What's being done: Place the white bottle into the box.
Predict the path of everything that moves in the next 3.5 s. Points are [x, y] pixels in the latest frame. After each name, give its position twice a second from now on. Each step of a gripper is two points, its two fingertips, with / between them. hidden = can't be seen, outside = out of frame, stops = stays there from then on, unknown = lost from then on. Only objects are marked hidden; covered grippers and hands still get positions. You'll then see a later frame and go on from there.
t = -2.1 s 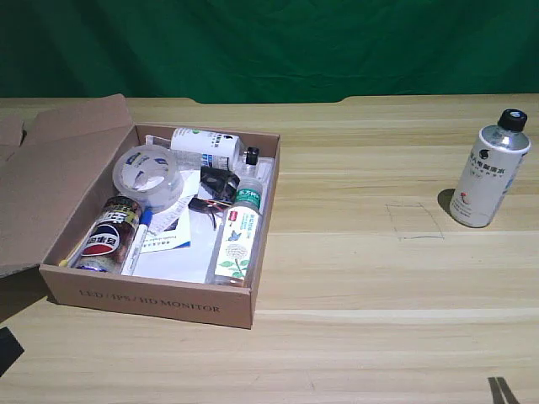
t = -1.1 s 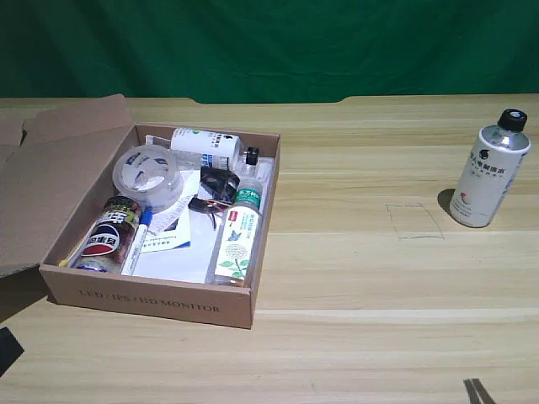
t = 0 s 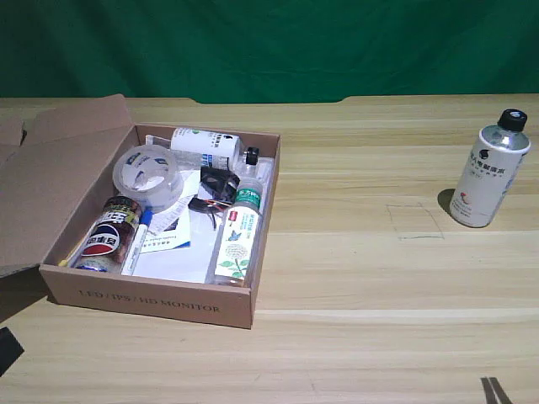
right gripper: outside outside outside outside outside [466, 146]/[525, 151] [468, 140]/[522, 147] [477, 137]/[526, 145]

